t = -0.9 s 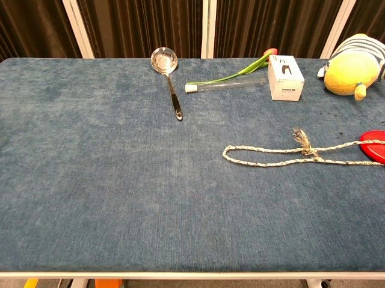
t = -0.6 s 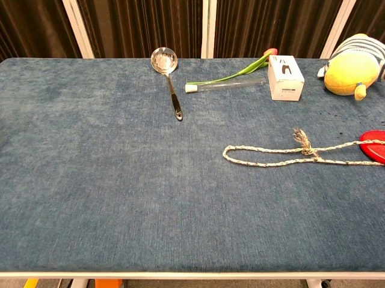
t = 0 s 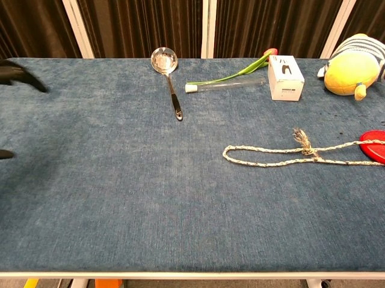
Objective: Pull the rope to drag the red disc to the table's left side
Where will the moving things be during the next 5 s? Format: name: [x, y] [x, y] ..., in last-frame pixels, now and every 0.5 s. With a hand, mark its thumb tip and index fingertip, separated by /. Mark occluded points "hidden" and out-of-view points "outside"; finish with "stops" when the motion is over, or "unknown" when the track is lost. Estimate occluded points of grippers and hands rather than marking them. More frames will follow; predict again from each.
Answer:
red disc: [384, 148] [384, 148] [384, 148] [384, 148] [384, 148] [384, 148] [384, 148] [384, 148] [362, 152] [355, 152] [290, 150]
knotted beige rope: [304, 154] [304, 154] [304, 154] [304, 154] [304, 154] [304, 154] [303, 154] [304, 154] [282, 154] [271, 147] [206, 132]
five-fingered robot hand: [13, 155]/[46, 91] [117, 169]/[162, 115] [198, 179]/[248, 136] [224, 184]/[269, 148] [221, 184]/[261, 153] [217, 184]/[257, 152] [214, 183]/[256, 154] [213, 181]/[251, 155] [211, 181]/[236, 164] [204, 162]/[198, 151] [168, 139]/[152, 130]

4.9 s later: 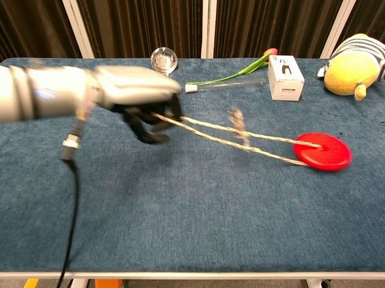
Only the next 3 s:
red disc: [322, 151] [160, 144] [83, 135] [34, 129] [29, 128] stops
knotted beige rope: [239, 136] [75, 114] [35, 114] [13, 114] [13, 118] [12, 124] [11, 125]
five-fingered robot hand: [168, 139]/[152, 130] outside outside outside outside [0, 96]/[23, 45] outside

